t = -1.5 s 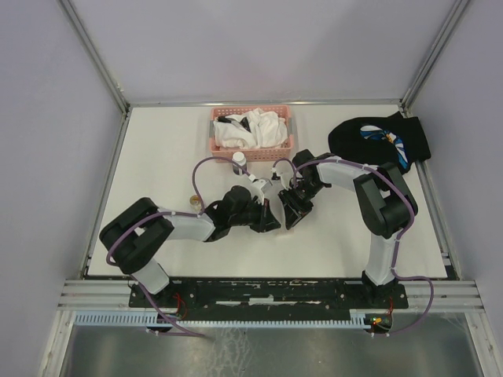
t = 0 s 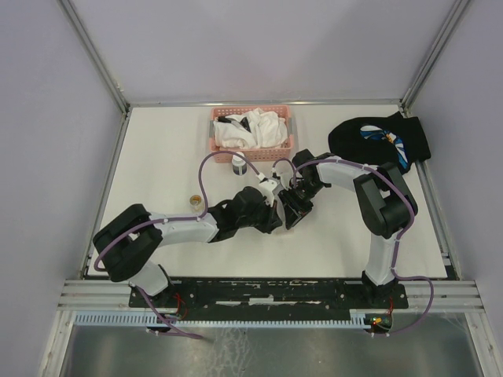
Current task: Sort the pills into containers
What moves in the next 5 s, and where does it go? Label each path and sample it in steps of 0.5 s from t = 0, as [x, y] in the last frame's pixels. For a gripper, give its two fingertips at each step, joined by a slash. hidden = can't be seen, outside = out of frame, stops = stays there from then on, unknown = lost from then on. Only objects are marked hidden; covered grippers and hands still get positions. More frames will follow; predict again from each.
robot's left gripper: [281, 223]/[281, 223] [280, 224]/[280, 224] [282, 228]/[282, 228] [277, 225]/[277, 225] [264, 203]/[279, 214] [246, 185]/[267, 194] [234, 162]/[255, 173] [216, 157]/[235, 173] [213, 158]/[231, 175] [215, 161]/[234, 177] [215, 161]/[234, 177]
robot's right gripper: [287, 227]/[292, 225] [287, 227]/[292, 225] [287, 227]/[292, 225] [285, 228]/[293, 224] [290, 212]/[298, 206] [315, 187]/[330, 166] [335, 150]/[363, 131] [348, 146]/[379, 127] [350, 149]/[382, 134] [354, 147]/[387, 133] [358, 145]/[392, 130]

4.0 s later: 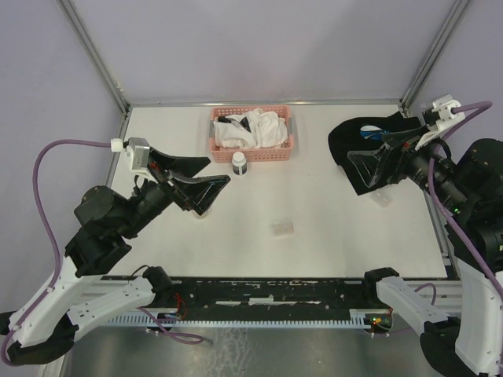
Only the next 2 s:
robot's right gripper: [351, 149]/[383, 134] [355, 146]/[388, 132] [358, 145]/[392, 130] stops

